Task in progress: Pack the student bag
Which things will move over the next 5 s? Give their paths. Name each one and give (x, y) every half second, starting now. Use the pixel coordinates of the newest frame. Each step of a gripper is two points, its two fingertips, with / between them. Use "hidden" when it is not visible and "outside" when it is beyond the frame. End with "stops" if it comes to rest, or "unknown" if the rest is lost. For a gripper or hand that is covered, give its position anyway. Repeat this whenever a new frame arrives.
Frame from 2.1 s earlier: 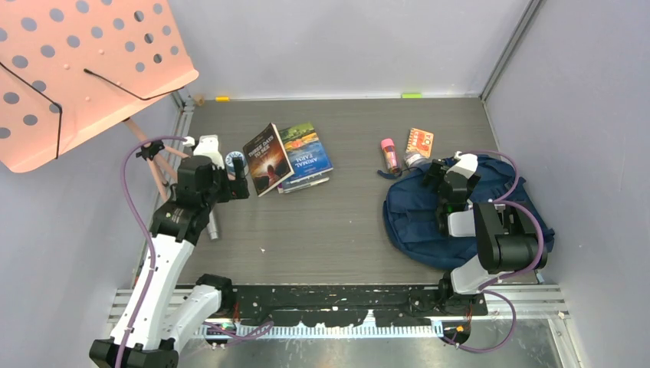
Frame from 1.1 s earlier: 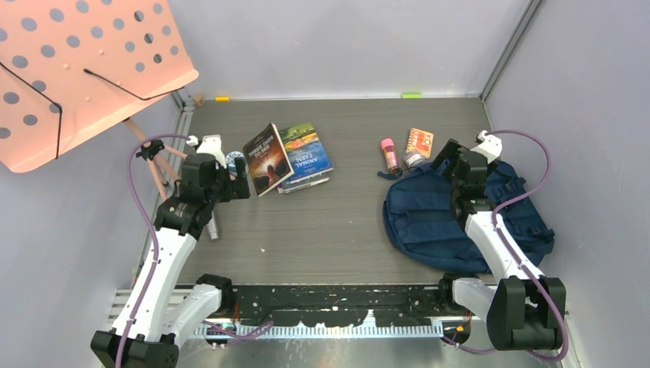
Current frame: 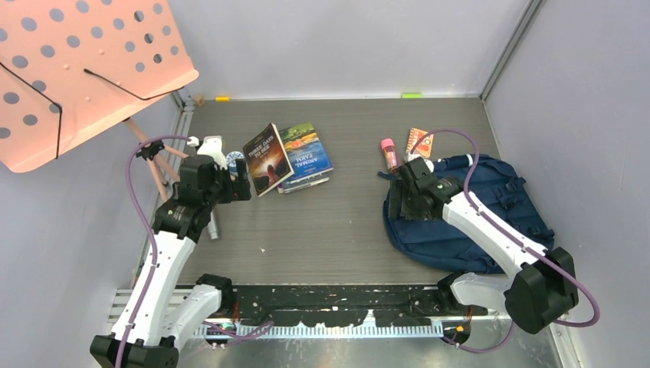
navy blue backpack: (465, 213) (465, 213) (466, 213) (439, 201) (416, 192) (413, 197) (411, 202) (421, 210) (445, 231) (445, 226) (445, 226)
robot's left gripper: (216, 185)/(248, 183) (216, 185)/(248, 184) (216, 186)/(248, 184) (216, 185)/(248, 184) (216, 185)/(249, 184) (218, 185)/(250, 184) (219, 186)/(251, 185) (220, 186)/(251, 185) (220, 186)/(252, 185) (231, 189)/(262, 190) (231, 189)/(261, 190)
robot's right gripper: (393, 216)/(420, 217) (388, 217)/(410, 217) (398, 215)/(399, 215) (409, 168)/(410, 168) (423, 152)/(424, 152) (392, 154)/(393, 154) (448, 161)/(455, 163) (477, 159)/(515, 173) (512, 154)/(552, 170) (402, 207)/(436, 206) (376, 231)/(402, 225)

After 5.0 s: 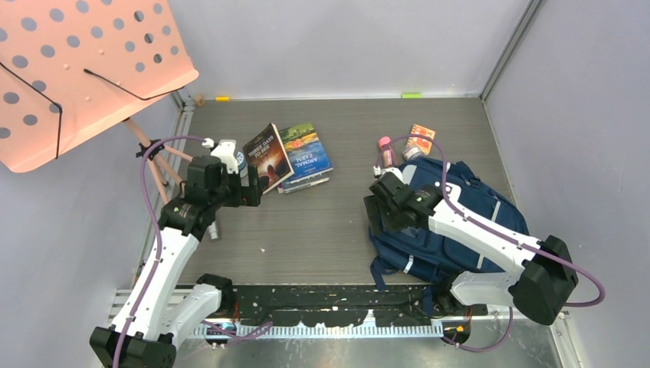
navy blue backpack: (445, 226) (445, 225) (417, 229) (383, 235) (359, 243) (359, 243) (359, 243) (359, 243) (355, 240) (348, 235) (344, 238)
small bottle with pink cap: (387, 153) (388, 153) (372, 151) (350, 146) (329, 138) (340, 139) (345, 139) (341, 139) (336, 138) (338, 138) (347, 139)
dark brown paperback book: (268, 160) (268, 160) (268, 160) (268, 159) (267, 159) (267, 159) (267, 159) (267, 159) (263, 158) (256, 157) (255, 157)
blue Animal Farm book: (303, 153) (303, 153) (303, 153) (302, 153) (301, 153) (301, 153) (301, 153) (301, 153) (297, 150) (291, 146) (291, 146)
purple book: (300, 165) (300, 165) (300, 165) (299, 165) (297, 164) (297, 164) (297, 164) (297, 164) (293, 163) (287, 161) (285, 161)
robot's left gripper: (231, 189)/(261, 190) (231, 189)/(261, 191) (230, 188)/(261, 190) (229, 189)/(260, 190) (227, 202)/(257, 200) (238, 202)/(267, 202) (271, 212)/(297, 213) (270, 209)/(297, 208) (274, 214)/(300, 212) (280, 225)/(291, 222) (277, 234)/(279, 233)
robot's right gripper: (375, 229)/(401, 223) (378, 225)/(393, 220) (378, 225)/(378, 225) (316, 239)/(316, 239) (264, 242)/(287, 225) (363, 171)/(393, 171) (394, 213)/(422, 222) (396, 221)/(423, 231) (402, 226)/(404, 227) (388, 207)/(389, 207) (378, 203)/(378, 203)

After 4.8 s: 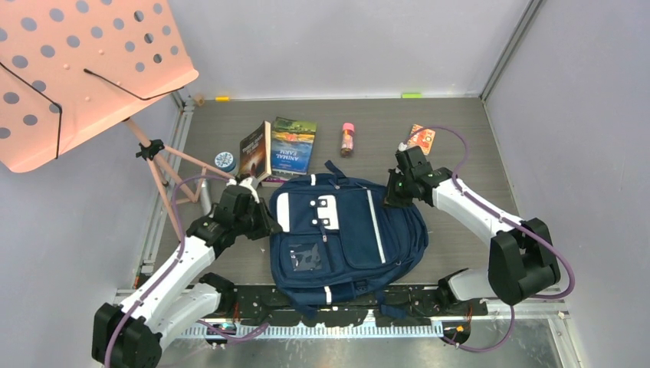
navy blue backpack: (345, 239) (342, 235) (341, 236) (340, 235) (345, 244) (350, 249) (348, 251) stops
robot's left gripper: (278, 229)/(281, 228) (283, 246)/(285, 245) (270, 228)/(296, 225) (275, 200)/(303, 202) (285, 225)/(309, 228) (295, 259)/(316, 263) (288, 230)/(314, 236) (264, 236)/(285, 230) (274, 252)/(282, 249) (290, 256)/(291, 256) (288, 257)/(288, 257)
robot's right gripper: (381, 205)/(381, 205) (368, 187)/(369, 187) (365, 179)/(388, 182) (399, 205)/(425, 216) (395, 201)/(419, 212) (384, 192)/(398, 198) (377, 185)/(398, 189) (341, 178)/(361, 170) (298, 208)/(314, 196) (311, 219)/(327, 208) (293, 230)/(304, 214)

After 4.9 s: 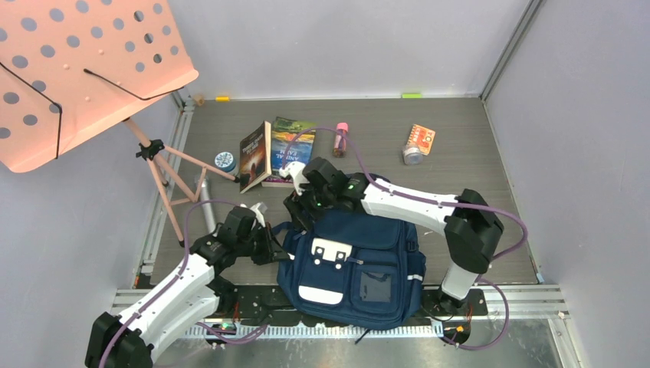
robot's left gripper: (288, 257)/(288, 256) (287, 257)/(287, 257) (286, 257)/(287, 257) (284, 255)/(285, 255) (283, 254)/(283, 254) (282, 255)/(282, 255) (281, 254)/(282, 254) (280, 253)/(280, 253) (270, 234)/(292, 229) (309, 184)/(328, 188) (325, 184)/(336, 188)
robot's right gripper: (295, 226)/(306, 211) (294, 242)/(302, 225) (296, 237)/(299, 228) (297, 226)/(298, 225) (301, 214)/(302, 212) (310, 193)/(312, 192) (317, 179)/(319, 178) (342, 170)/(345, 170) (351, 166)/(353, 166) stops

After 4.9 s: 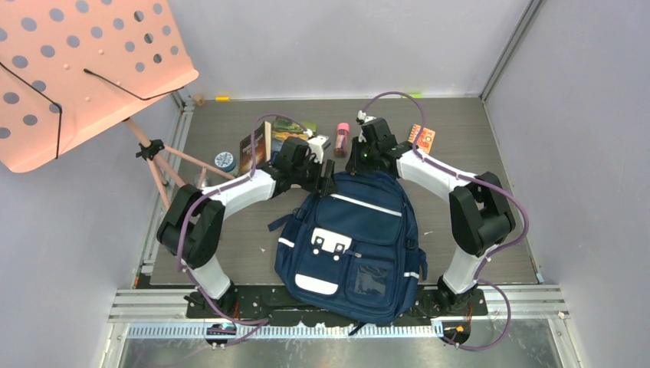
navy blue backpack: (351, 248) (349, 251) (340, 255) (339, 259) (339, 265) stops
robot's left gripper: (323, 184)/(337, 190) (323, 188)/(323, 188) (299, 200)/(300, 200) (286, 207)/(286, 207) (292, 198)/(312, 201) (320, 190)/(336, 200) (332, 199)/(341, 207) (328, 199)/(329, 199) (316, 195)/(317, 195) (326, 201)/(336, 212) (333, 207)/(339, 215)
robot's right gripper: (348, 169)/(350, 169) (352, 170)/(354, 170) (374, 177)/(376, 178) (390, 199)/(392, 200) (397, 214)/(398, 214) stops

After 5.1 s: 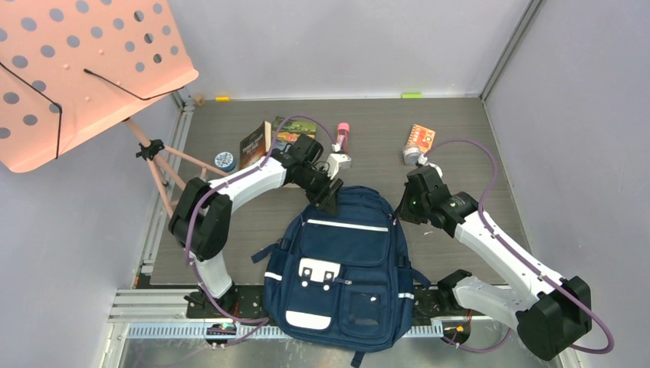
small clear round jar: (412, 155) (412, 155) (412, 155) (412, 155) (412, 155) (412, 155) (412, 155) (404, 154) (382, 154) (343, 174) hidden
robot's left gripper: (333, 208)/(338, 215) (334, 212)/(334, 213) (319, 206)/(319, 207) (311, 203)/(312, 203) (309, 204)/(310, 205) (306, 204)/(307, 204) stops
robot's right gripper: (396, 214)/(398, 215) (397, 217)/(399, 217) (392, 215)/(394, 216) (389, 233)/(390, 234) (382, 242)/(397, 245) (388, 175)/(418, 184) (404, 156)/(432, 156) (399, 156)/(422, 153) (390, 158)/(403, 157) (327, 179)/(336, 176) (337, 215)/(345, 214)

